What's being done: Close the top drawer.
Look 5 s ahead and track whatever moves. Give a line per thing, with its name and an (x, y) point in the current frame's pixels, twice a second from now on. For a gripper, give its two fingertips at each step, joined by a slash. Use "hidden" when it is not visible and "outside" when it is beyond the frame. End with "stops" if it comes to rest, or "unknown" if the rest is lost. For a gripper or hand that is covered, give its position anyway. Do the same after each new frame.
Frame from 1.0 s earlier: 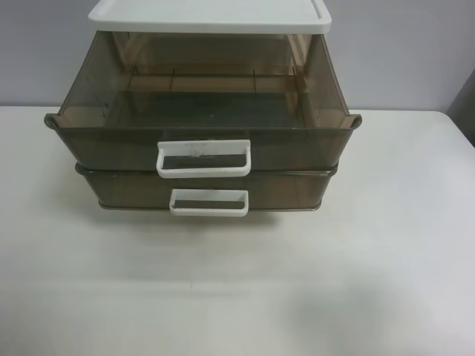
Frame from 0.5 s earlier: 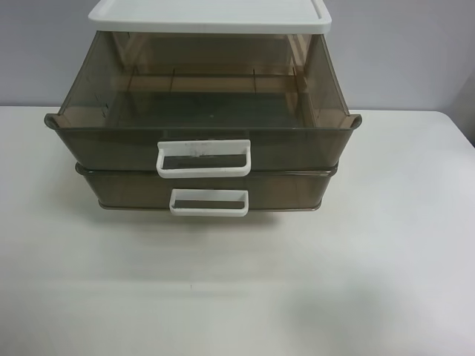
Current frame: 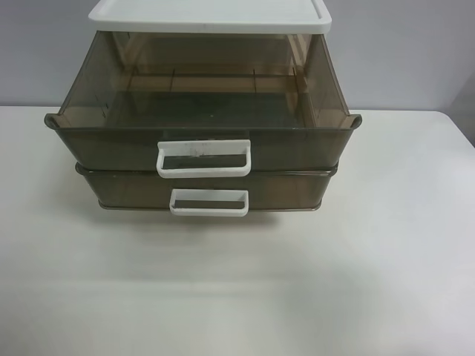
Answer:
translucent brown drawer with white handle: (206, 113) (206, 113) (206, 112) (206, 112) (206, 111) (210, 92) (208, 73) (209, 61) (210, 58) (210, 55) (211, 54)
black robot gripper: outside outside outside outside (189, 305)/(193, 295) (175, 242)/(180, 234) (152, 192)/(158, 185) (171, 152)/(177, 146) (200, 129)/(206, 124) (229, 106)/(236, 103) outside

